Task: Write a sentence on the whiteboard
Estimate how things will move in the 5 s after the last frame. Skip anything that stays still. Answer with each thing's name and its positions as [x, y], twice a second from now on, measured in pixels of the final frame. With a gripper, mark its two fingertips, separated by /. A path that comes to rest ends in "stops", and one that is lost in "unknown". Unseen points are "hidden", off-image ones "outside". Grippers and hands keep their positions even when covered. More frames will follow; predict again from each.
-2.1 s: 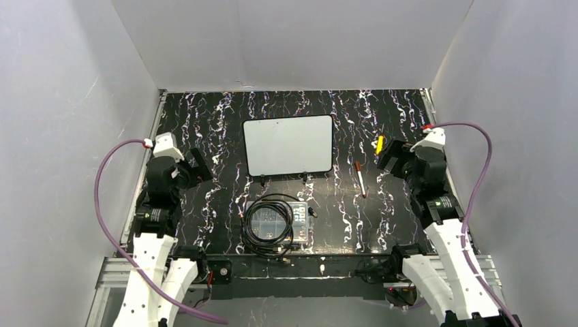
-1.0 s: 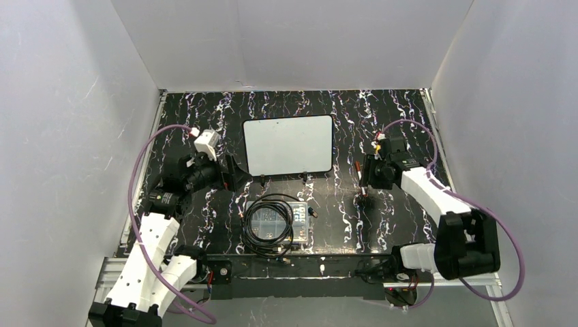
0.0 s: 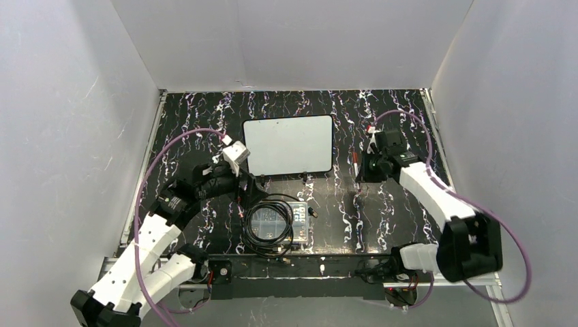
white marker pen: [358, 172] [329, 199] [310, 243] [309, 247] hidden [300, 218] [299, 218] [298, 219] [298, 216] [303, 211] [314, 200]
robot's left gripper: [253, 179]/[268, 193] [273, 196]/[280, 222] [281, 225]/[282, 247] [287, 239]/[286, 249] [283, 229]/[283, 230] [282, 224]/[282, 225] [282, 224]/[282, 225] [282, 224]/[283, 225] [284, 220]/[284, 221] [281, 215]/[281, 216] [270, 204]/[270, 205]
robot's right gripper: [357, 180]/[357, 180] [319, 213]/[319, 213] [312, 244]/[312, 244] [310, 248]/[310, 248] [304, 244]/[314, 232] [295, 218]/[308, 207] [291, 223]/[296, 217] [293, 221]/[294, 220] [295, 217]/[296, 216] [303, 212]/[305, 210] [317, 205]/[319, 202]

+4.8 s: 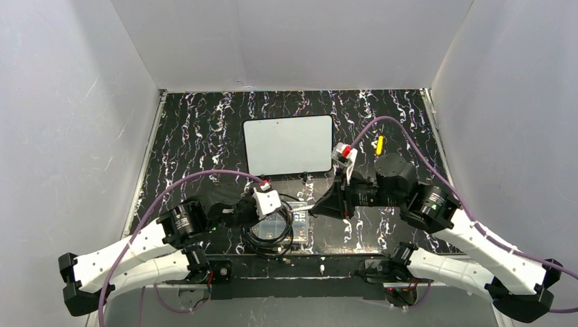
white marker pen: [310, 208] [323, 185] [326, 179] [326, 179] [324, 179] [308, 169] [301, 161] [317, 155] [338, 158] stops
robot's left gripper: [274, 210]/[274, 211] [247, 184]/[247, 184] [229, 197]/[230, 197] [230, 202]/[232, 202] [221, 198]/[239, 194] [233, 141]/[249, 139] [234, 141]/[248, 138] [252, 181]/[266, 178] [258, 185]/[269, 183] [262, 179]/[267, 178] [262, 182]/[265, 181]
robot's right gripper: [312, 209]/[313, 207] [325, 185]/[327, 183] [321, 181]/[323, 180] [323, 181]/[326, 179] [321, 180]/[324, 179] [305, 170]/[308, 169] [293, 160]/[296, 159] [316, 154]/[319, 154] [335, 160]/[339, 159] stops

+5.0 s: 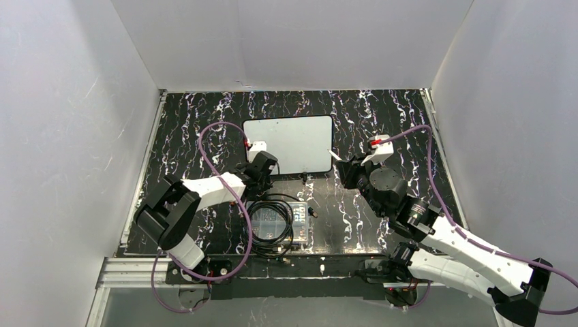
white marker pen: [341, 162] [341, 162] [341, 163] [341, 163] [326, 162] [296, 157] [285, 153] [283, 148] [283, 146] [285, 146] [288, 150]
black-framed whiteboard: [288, 145] [289, 147] [299, 154] stops
robot's left gripper: [263, 181]/[265, 181] [264, 184]/[266, 184] [273, 192]/[275, 191] [269, 192]/[284, 190] [252, 167]/[273, 168] [252, 140]/[265, 142] [254, 136]/[263, 137] [254, 138]/[263, 139] [248, 128]/[257, 130] [256, 128]/[262, 129] [257, 137]/[260, 137]
robot's right gripper: [337, 161]/[341, 161] [338, 162]/[341, 162] [339, 163]/[342, 163] [338, 164]/[341, 164] [324, 164]/[328, 163] [294, 158]/[297, 157] [281, 154]/[283, 153] [279, 149]/[281, 148] [279, 147]/[282, 146] [284, 148]/[286, 146] [287, 151]/[289, 150]

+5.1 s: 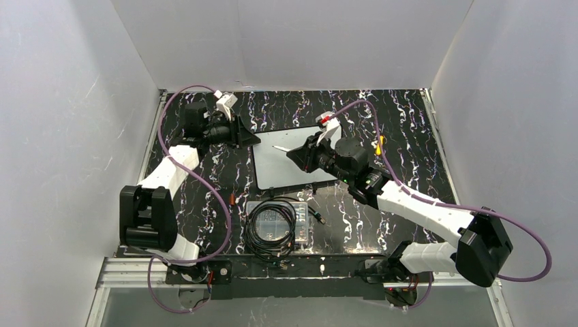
white marker pen: [289, 151] [286, 154] [282, 155] [277, 152] [275, 151] [275, 154] stops
robot's right gripper: [288, 153]/[290, 151] [285, 155]/[287, 153] [279, 155]/[281, 154] [274, 152]/[276, 151] [272, 151]/[274, 149] [273, 154]/[276, 153] [275, 160]/[278, 159] stops

